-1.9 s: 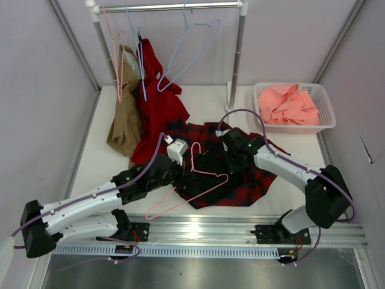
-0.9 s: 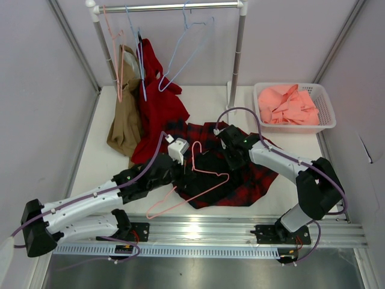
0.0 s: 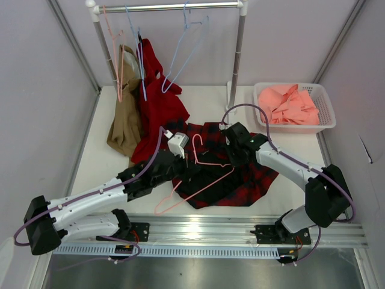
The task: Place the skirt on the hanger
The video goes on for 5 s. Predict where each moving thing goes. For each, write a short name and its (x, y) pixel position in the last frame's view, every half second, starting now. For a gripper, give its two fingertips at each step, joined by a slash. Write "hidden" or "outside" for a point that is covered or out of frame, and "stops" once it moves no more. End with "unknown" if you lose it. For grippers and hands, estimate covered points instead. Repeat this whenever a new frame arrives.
pink wire hanger: (196, 176) (188, 179) (180, 183) (179, 184) (188, 180) (199, 175) (202, 172) (205, 173) (209, 173) (212, 173) (215, 174)
robot's left gripper: (199, 167)/(199, 167) (190, 170)/(190, 170) (181, 176)/(181, 176) (180, 176)/(180, 176) (191, 172)/(191, 172) (202, 167)/(202, 167) (202, 162)/(202, 162) (205, 164)/(205, 164) (212, 163)/(212, 163) (217, 164)/(217, 164) (218, 164)/(218, 164)
robot's right gripper: (233, 164)/(235, 163) (232, 164)/(237, 162) (229, 167)/(238, 162) (232, 166)/(236, 164) (233, 161)/(234, 161) (237, 162)/(238, 161) (239, 160)/(240, 160) (240, 161)/(241, 161) (241, 162)/(242, 161) (240, 166)/(245, 165) (244, 170)/(257, 170)

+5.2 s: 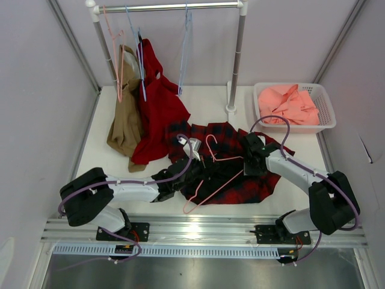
pink wire hanger: (215, 174) (218, 174) (224, 173) (229, 171) (233, 170) stops
robot's left gripper: (218, 164)/(218, 164) (221, 164)/(221, 164) (226, 164)/(226, 164) (233, 164)/(233, 164) (235, 164)/(235, 164) (237, 164)/(237, 164) (238, 164)/(238, 164) (230, 164)/(235, 167) (221, 163)/(227, 167) (222, 174)/(223, 175) (222, 174)/(222, 174)
robot's right gripper: (249, 174)/(257, 174) (250, 171)/(258, 172) (252, 165)/(261, 167) (241, 149)/(251, 150) (234, 146)/(243, 146) (230, 150)/(237, 149) (234, 150)/(234, 150) (236, 151)/(237, 151) (237, 150)/(237, 150) (237, 150)/(238, 150) (233, 151)/(246, 150)

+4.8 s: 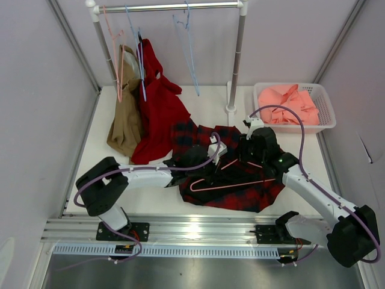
robot's left gripper: (224, 175)/(224, 175) (222, 173)/(222, 173) (223, 174)/(223, 174) (222, 172)/(222, 172) (221, 172)/(221, 172) (208, 152)/(218, 159) (185, 164)/(192, 167) (189, 186)/(195, 188) (191, 183)/(200, 186) (192, 181)/(194, 182) (189, 180)/(189, 180)
robot's right gripper: (235, 151)/(240, 150) (235, 148)/(249, 147) (228, 153)/(238, 151) (230, 155)/(235, 153) (233, 153)/(234, 153) (234, 153)/(235, 152) (235, 151)/(237, 151) stops

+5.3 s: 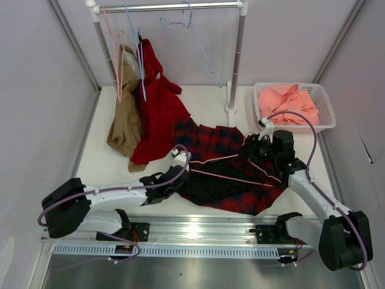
pink wire hanger: (235, 165) (235, 165) (235, 165) (233, 168) (232, 170) (231, 170) (229, 170) (228, 170) (226, 170) stops
robot's left gripper: (189, 181)/(189, 181) (190, 180)/(190, 180) (180, 174)/(180, 174) (181, 171)/(181, 171) (181, 170)/(181, 170) (183, 170)/(183, 170) (186, 172)/(186, 172) (187, 171)/(187, 171) (189, 173)/(189, 173) (186, 170)/(189, 171) (180, 166)/(186, 168)
robot's right gripper: (237, 150)/(238, 150) (237, 150)/(238, 150) (237, 150)/(239, 149) (234, 153)/(235, 152) (232, 155)/(234, 155) (231, 157)/(233, 156) (229, 156)/(230, 155) (227, 156)/(228, 156) (225, 156)/(226, 156) (223, 154)/(224, 154) (222, 152)/(224, 152)

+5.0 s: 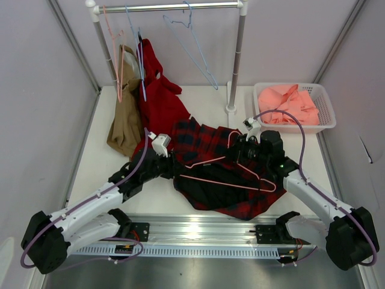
pink wire hanger: (224, 168) (223, 167) (220, 166) (218, 166) (218, 167) (217, 167) (217, 167) (215, 167) (214, 164) (211, 160) (207, 155)
robot's left gripper: (179, 166)/(185, 167) (178, 165)/(184, 166) (180, 165)/(185, 166) (180, 160)/(187, 162) (199, 151)/(208, 158) (208, 154)/(214, 162) (213, 160)/(215, 164) (215, 164)/(215, 164) (214, 160)/(214, 160) (211, 156)/(211, 156) (207, 150)/(207, 150)
robot's right gripper: (222, 152)/(224, 152) (220, 151)/(221, 150) (215, 150)/(216, 150) (212, 150)/(212, 149) (211, 151)/(212, 151) (210, 152)/(211, 151) (210, 152)/(211, 151) (210, 152)/(211, 152) (208, 148)/(210, 147) (209, 149)/(223, 144) (218, 138)/(235, 133)

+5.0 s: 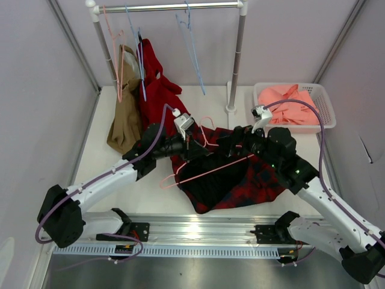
pink wire hanger: (208, 155) (191, 145) (171, 134) (156, 124) (159, 104) (162, 77) (162, 69) (168, 79) (170, 61) (159, 47) (156, 42)
red and dark plaid skirt: (227, 169) (213, 166) (194, 163) (180, 160) (177, 148) (175, 131) (171, 124) (178, 128) (178, 117) (173, 105) (170, 102)
robot's left gripper: (207, 150)/(207, 150) (194, 138)/(194, 138) (169, 118)/(169, 118) (157, 118)/(157, 118) (159, 91)/(159, 91) (162, 68)/(162, 68) (164, 54)/(164, 54) (169, 69)/(169, 69) (171, 49)/(171, 49) (160, 30)/(160, 30) (157, 27)/(157, 27)
robot's right gripper: (217, 140)/(234, 134) (242, 114)/(263, 113) (242, 102)/(262, 102) (242, 99)/(263, 99) (238, 99)/(259, 99) (238, 97)/(258, 97) (237, 98)/(258, 98) (236, 100)/(257, 100) stops

